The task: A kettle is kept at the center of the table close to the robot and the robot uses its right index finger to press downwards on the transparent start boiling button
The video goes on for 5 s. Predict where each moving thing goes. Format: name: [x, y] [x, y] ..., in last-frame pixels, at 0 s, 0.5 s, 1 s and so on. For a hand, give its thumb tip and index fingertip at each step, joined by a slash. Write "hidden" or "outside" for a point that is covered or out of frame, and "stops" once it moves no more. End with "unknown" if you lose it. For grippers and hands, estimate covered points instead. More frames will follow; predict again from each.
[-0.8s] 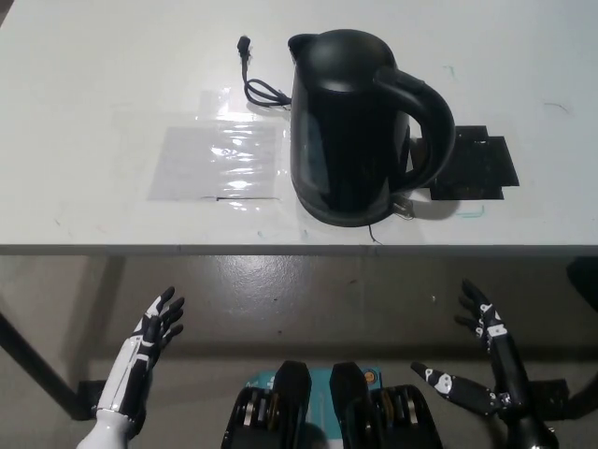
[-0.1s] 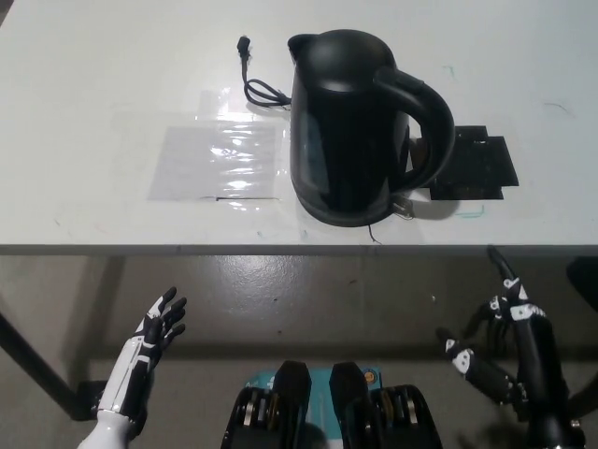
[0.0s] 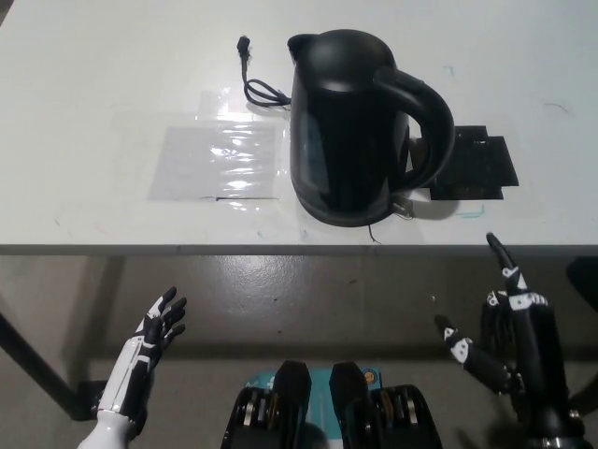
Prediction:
left robot hand: [156, 318]/[174, 289] [156, 318]/[174, 289] [156, 317]/[174, 288] [156, 317]/[174, 288] [156, 316]/[174, 287] [158, 311]/[175, 281] [158, 309]/[176, 278] [158, 309]/[176, 278] [158, 307]/[176, 276] [158, 304]/[176, 273] [158, 299]/[176, 268]
right robot hand: [437, 318]/[490, 235] [426, 300]/[460, 210] [417, 288]/[435, 192] [413, 289]/[426, 197] [408, 281]/[418, 189] [408, 279]/[415, 187] [412, 282]/[417, 190] [416, 282]/[420, 190] [417, 283]/[421, 191] [417, 281]/[418, 190] [414, 279]/[415, 188]

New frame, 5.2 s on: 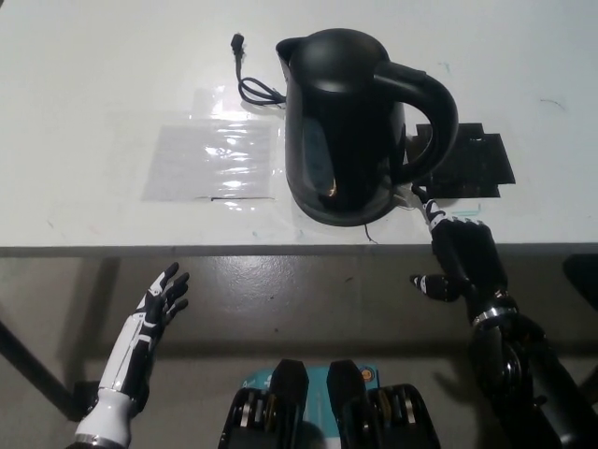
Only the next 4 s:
right robot hand: [413, 279]/[414, 188] [410, 278]/[409, 188] [406, 278]/[400, 190] [404, 278]/[394, 191] [403, 285]/[396, 192] [410, 313]/[413, 209] [431, 359]/[443, 245] [435, 378]/[474, 275] [443, 363]/[500, 269]

